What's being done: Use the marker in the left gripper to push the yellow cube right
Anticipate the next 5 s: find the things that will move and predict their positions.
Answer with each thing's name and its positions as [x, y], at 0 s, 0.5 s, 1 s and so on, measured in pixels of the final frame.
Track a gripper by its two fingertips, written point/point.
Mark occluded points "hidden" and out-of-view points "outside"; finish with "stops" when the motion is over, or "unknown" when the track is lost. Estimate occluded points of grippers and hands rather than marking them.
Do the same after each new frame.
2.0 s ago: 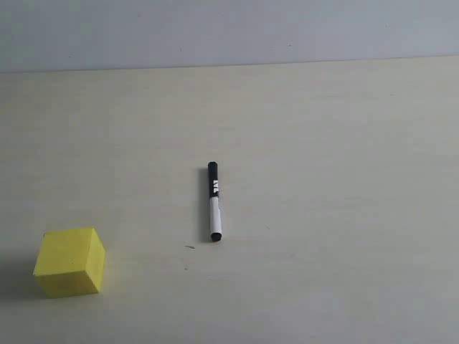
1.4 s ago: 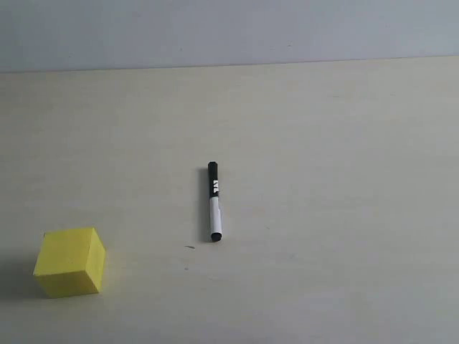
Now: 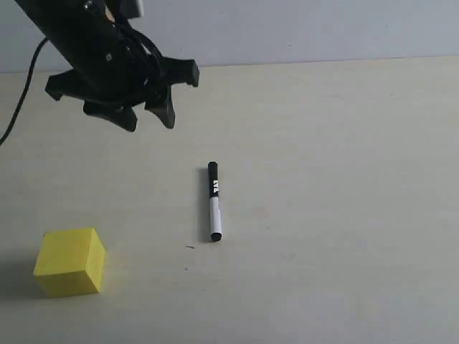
robot's left gripper: [134, 124]/[173, 121] [161, 170]/[198, 167] [190, 194]/[226, 194] [196, 212]/[232, 213] [199, 211]/[234, 212] [199, 211]/[235, 211] [196, 218]/[232, 218] [204, 218]/[225, 219] [199, 218]/[231, 219] stops

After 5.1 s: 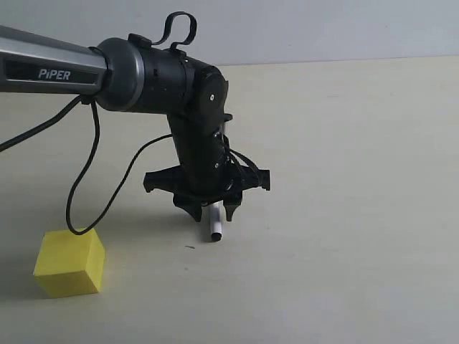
black and white marker: [214, 201] [214, 201] [225, 183] [157, 115] [3, 171] [6, 257] [6, 267] [17, 259] [14, 258] [36, 268] [39, 258]
yellow cube: [70, 262] [70, 262] [70, 262] [70, 262] [70, 262] [70, 262] [70, 262] [98, 257] [124, 252] stops
robot's left gripper: [200, 217]/[232, 217] [200, 223]/[232, 224] [219, 198]/[232, 200] [126, 127]/[135, 140] outside outside outside outside outside [10, 270]/[6, 284] [10, 258]/[5, 273]

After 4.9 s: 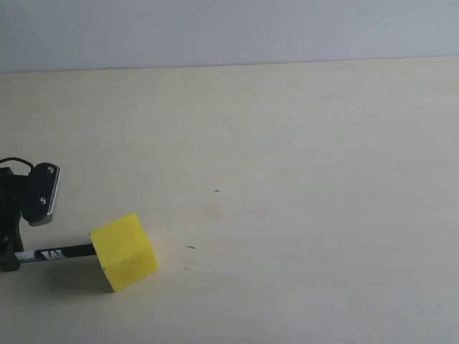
black and white marker: [40, 255] [37, 267] [46, 247] [64, 243] [83, 239] [98, 236] [98, 231] [98, 226] [97, 222] [110, 245] [110, 257]
yellow cube: [124, 252] [124, 252] [138, 246] [153, 247] [168, 247] [181, 249] [192, 252] [202, 255] [210, 257] stops
robot's left gripper: [15, 254]/[10, 268] [7, 268]/[2, 283] [24, 246]/[20, 261] [60, 225]/[54, 239] [42, 218]/[35, 232] [77, 226]/[70, 240] [103, 226]/[94, 240] [85, 235]/[79, 250] [74, 218]/[69, 233] [88, 242]/[83, 257] [88, 255]/[82, 270]

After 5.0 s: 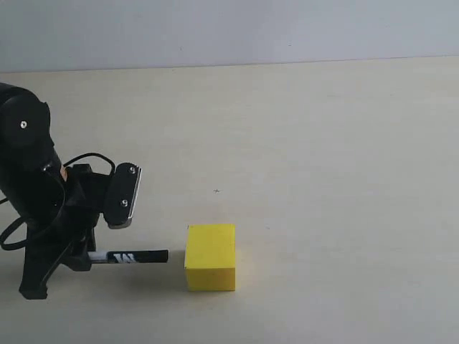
black and white marker: [110, 257] [129, 255] [147, 254] [160, 252] [150, 254] [140, 255] [141, 252] [152, 259] [150, 271] [174, 258] [171, 258]
yellow cube: [210, 257] [222, 259] [235, 260] [245, 262] [246, 262] [247, 262] [247, 262] [247, 262] [247, 262] [272, 261] [288, 261]
robot's left gripper: [88, 255]/[82, 270] [99, 272]/[93, 288] [96, 256]/[90, 272] [142, 235]/[136, 250] [110, 246]/[105, 261] [111, 255]/[107, 270] [117, 251]/[114, 267] [127, 257]/[124, 274] [124, 268]/[120, 285] [175, 253]/[173, 271] [140, 276]/[138, 293]

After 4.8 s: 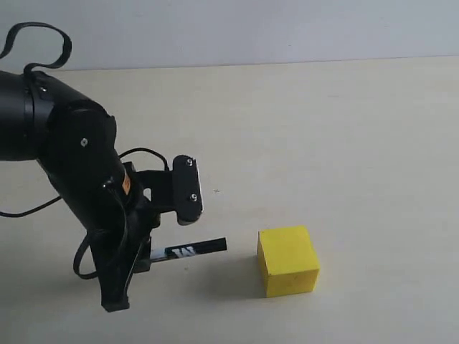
black and white marker: [169, 253] [172, 265] [177, 262] [209, 251] [216, 243] [207, 239] [214, 245] [234, 252] [288, 261] [269, 259] [268, 263]
yellow cube: [288, 261] [288, 261] [288, 261] [306, 262] [317, 262] [320, 263] [328, 266] [345, 270] [387, 277] stops
robot's left gripper: [145, 254]/[144, 270] [149, 271]/[148, 287] [149, 266]/[147, 283] [188, 251]/[187, 268] [179, 242]/[176, 257] [188, 229]/[184, 244] [209, 235]/[204, 250] [200, 246]/[197, 261] [243, 247]/[241, 262] [241, 248]/[239, 264] [246, 257]/[243, 272]

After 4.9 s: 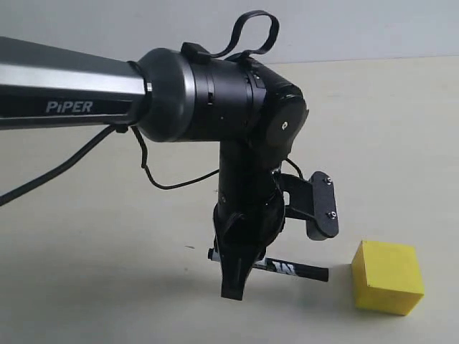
black and white marker: [268, 264] [267, 255] [266, 246] [261, 234] [242, 211] [223, 188] [214, 191] [213, 195] [218, 197] stops
robot's left gripper: [242, 256]/[239, 271] [282, 269]/[280, 286] [251, 255]/[251, 271] [227, 208]/[231, 222] [195, 168]/[209, 169] [215, 199]/[229, 196] [211, 215]/[225, 213] [211, 216]/[225, 214] [205, 218]/[230, 214] [202, 218]/[234, 213] [213, 168]/[214, 168]

